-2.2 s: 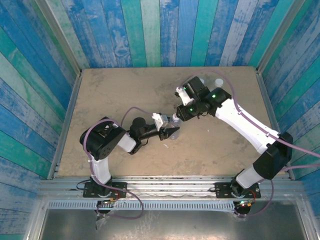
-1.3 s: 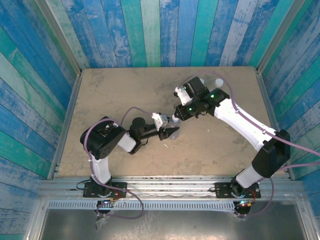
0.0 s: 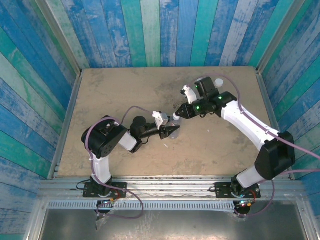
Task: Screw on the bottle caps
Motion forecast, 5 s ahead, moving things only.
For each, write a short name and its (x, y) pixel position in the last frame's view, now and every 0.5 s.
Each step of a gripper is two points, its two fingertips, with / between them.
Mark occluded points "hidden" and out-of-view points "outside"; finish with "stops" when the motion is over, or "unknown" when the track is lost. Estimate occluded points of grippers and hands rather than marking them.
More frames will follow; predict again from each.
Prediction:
clear capped plastic bottle: (174, 127) (174, 126) (171, 133) (172, 133) (172, 133) (172, 133) (172, 134) (173, 136) (174, 138) (175, 140) (179, 134)
robot's left gripper: (175, 119)/(179, 126) (175, 119)/(179, 126) (174, 126)/(177, 134) (175, 131)/(176, 140) (175, 131)/(176, 140) (174, 123)/(178, 130) (176, 125)/(179, 134) (179, 140)/(178, 149) (179, 142)/(177, 151) (179, 139)/(178, 148) (177, 123)/(180, 131)
robot's right gripper: (176, 114)/(179, 113) (179, 124)/(183, 122) (181, 136)/(185, 123) (178, 136)/(178, 126) (176, 132)/(176, 128) (174, 123)/(178, 120) (175, 128)/(183, 119) (179, 141)/(179, 132) (179, 144)/(178, 137) (178, 142)/(178, 136) (178, 123)/(182, 119)

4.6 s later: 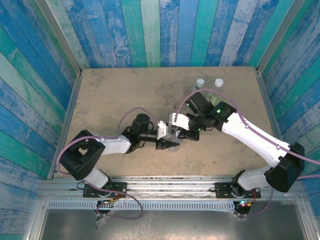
clear capped plastic bottle: (175, 140) (180, 132) (183, 128) (176, 132) (175, 131) (176, 128) (182, 121) (182, 120) (183, 122) (181, 122) (181, 120)
robot's left gripper: (179, 135)/(179, 144) (177, 123)/(180, 132) (173, 124)/(178, 140) (180, 129)/(181, 144) (178, 131)/(180, 138) (175, 125)/(180, 141) (161, 128)/(169, 144) (158, 126)/(167, 142) (158, 127)/(167, 142) (157, 126)/(166, 142) (156, 123)/(167, 137)
robot's right gripper: (178, 138)/(179, 132) (179, 123)/(184, 120) (187, 121)/(191, 118) (178, 129)/(180, 125) (176, 127)/(179, 124) (178, 125)/(182, 122) (181, 109)/(186, 106) (180, 109)/(185, 106) (179, 110)/(187, 104) (183, 108)/(195, 102) (187, 107)/(201, 100)

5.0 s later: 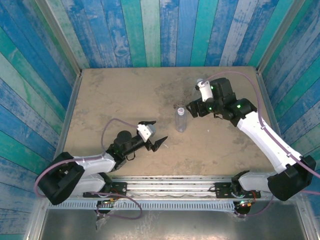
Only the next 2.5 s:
robot's left gripper: (156, 123)/(167, 137) (153, 119)/(165, 132) (120, 107)/(137, 111) (105, 109)/(122, 109) (99, 106)/(115, 104) (100, 107)/(117, 106)
robot's right gripper: (187, 107)/(201, 100) (196, 106)/(211, 100) (210, 110)/(229, 107) (219, 112)/(237, 111) (216, 107)/(234, 106) (217, 106)/(234, 105)

